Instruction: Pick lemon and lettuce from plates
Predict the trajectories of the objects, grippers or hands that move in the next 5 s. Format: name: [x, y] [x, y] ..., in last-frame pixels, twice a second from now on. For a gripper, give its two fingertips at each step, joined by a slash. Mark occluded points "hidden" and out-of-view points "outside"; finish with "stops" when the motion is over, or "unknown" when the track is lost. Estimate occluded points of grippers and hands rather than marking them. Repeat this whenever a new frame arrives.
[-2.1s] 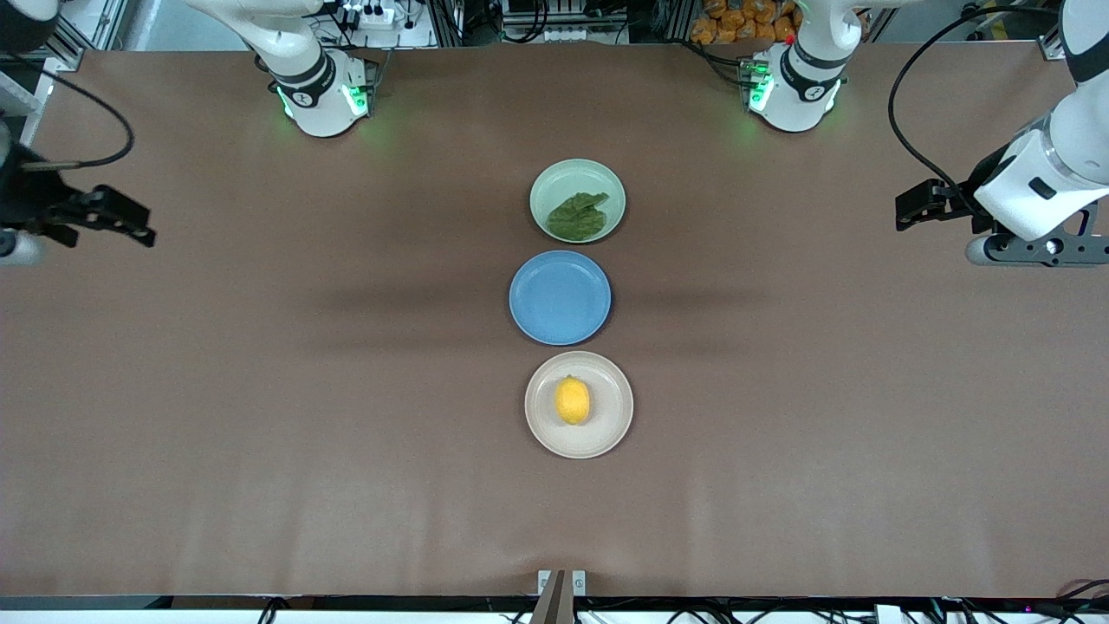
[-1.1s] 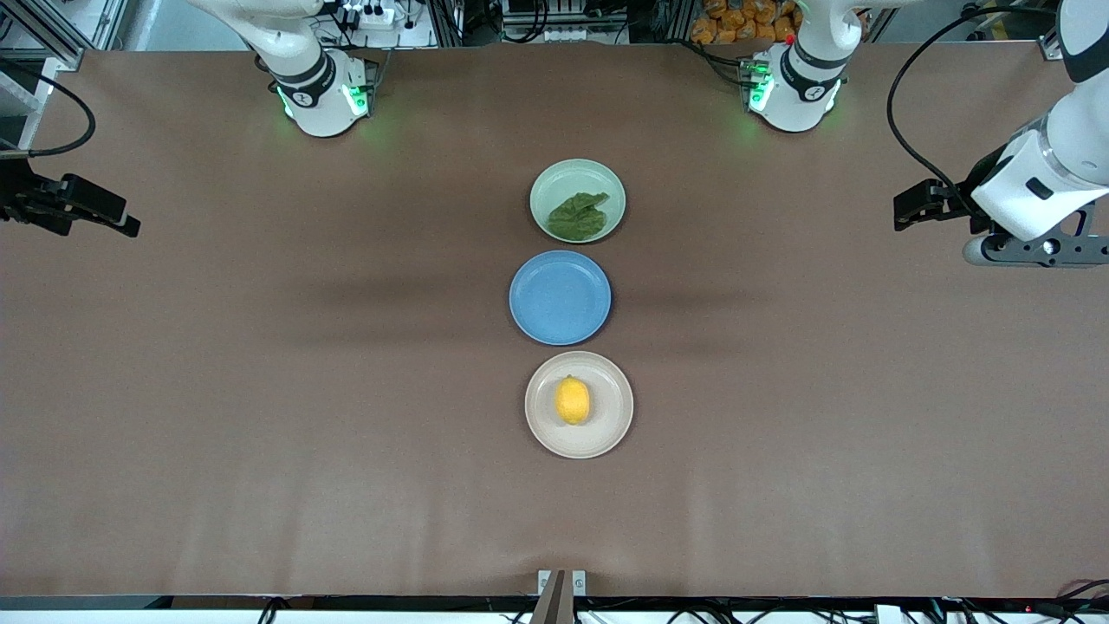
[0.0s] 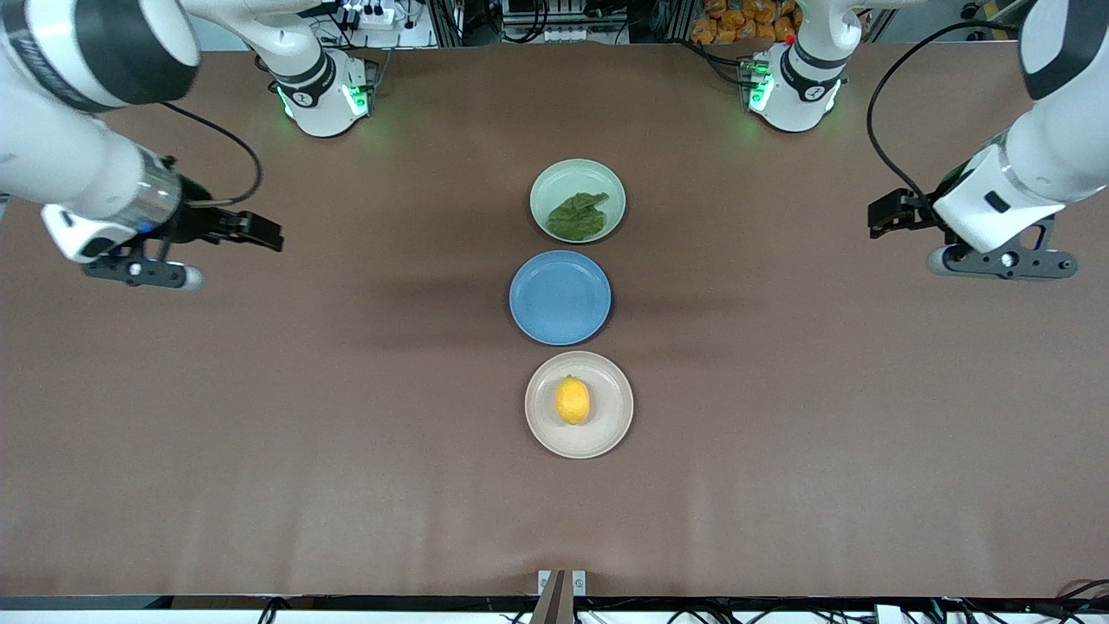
robot's left gripper: [874, 233]/[944, 237] [797, 263]/[860, 273] [724, 291]/[780, 304] [655, 320]/[708, 330] [608, 353]/[658, 358] [572, 372]/[620, 376] [550, 392]/[596, 394] [549, 398]/[593, 399] [549, 401]/[592, 403] [552, 405]/[583, 405] [554, 400]/[583, 399]
robot's right gripper: [219, 238]/[277, 244] [316, 230]/[368, 244] [410, 219]/[457, 241] [487, 216]/[526, 242] [540, 186]/[574, 214] [558, 190]/[586, 220] [568, 202]/[594, 233] [572, 192]/[597, 222] [573, 198]/[592, 218] [584, 211]/[585, 212] [591, 219]/[592, 220]

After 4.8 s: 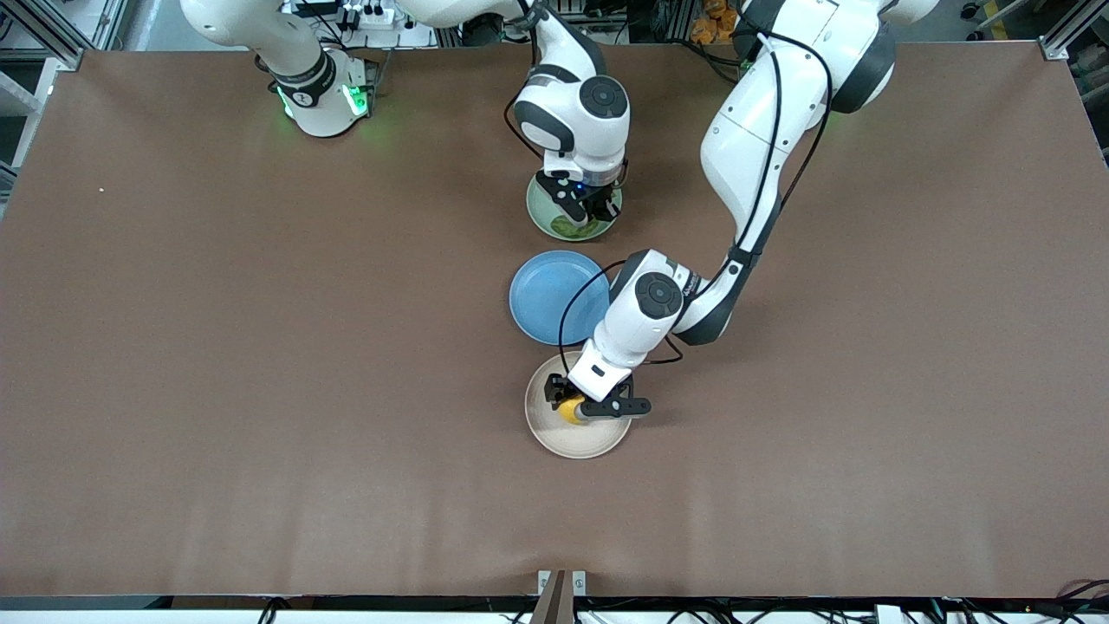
yellow lemon: [574, 402] [582, 391] [623, 372] [686, 366] [749, 360] [800, 356] [807, 359] [817, 362] stops
green lettuce leaf: [579, 215] [567, 226] [524, 240] [433, 273] [343, 306] [279, 331] [310, 330] [326, 329] stops
robot's left gripper: [553, 406]/[582, 405] [563, 394]/[594, 391] [606, 383]/[638, 377] [690, 377]/[725, 373] [764, 365]/[798, 363] [778, 359]/[811, 357] [787, 362]/[819, 360] [796, 365]/[836, 363] [801, 370]/[852, 368] [819, 364]/[874, 360] [831, 352]/[888, 347]
robot's right gripper: [590, 216]/[591, 217] [579, 224]/[580, 225] [538, 237]/[539, 239] [457, 273]/[458, 274] [354, 298]/[356, 299] [280, 313]/[282, 314] [266, 313]/[291, 323] [245, 310]/[290, 327] [215, 307]/[265, 316] [176, 282]/[232, 287] [123, 270]/[188, 268]

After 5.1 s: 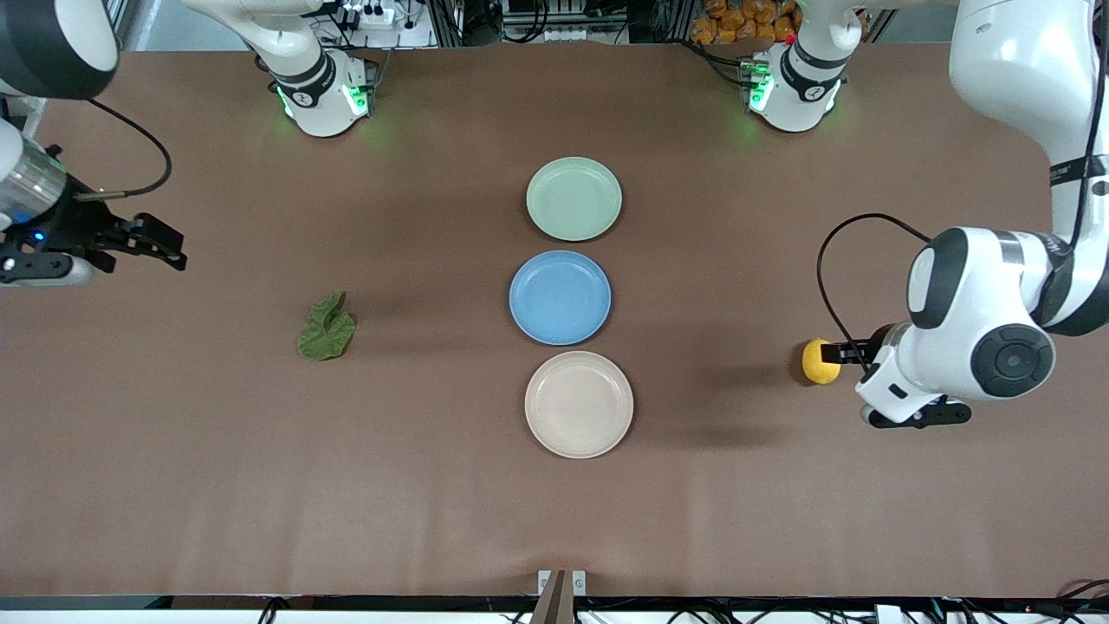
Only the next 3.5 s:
robot's left gripper: [832, 351]/[890, 346] [858, 323]/[918, 319] [873, 283]/[936, 279] [913, 239]/[982, 233] [928, 201]/[1001, 195] [934, 196]/[1009, 191] [924, 213]/[996, 208] [924, 216]/[996, 211]
robot's right gripper: [116, 267]/[182, 265] [76, 240]/[147, 235] [50, 234]/[126, 226] [36, 227]/[113, 220] [45, 227]/[119, 225] stops

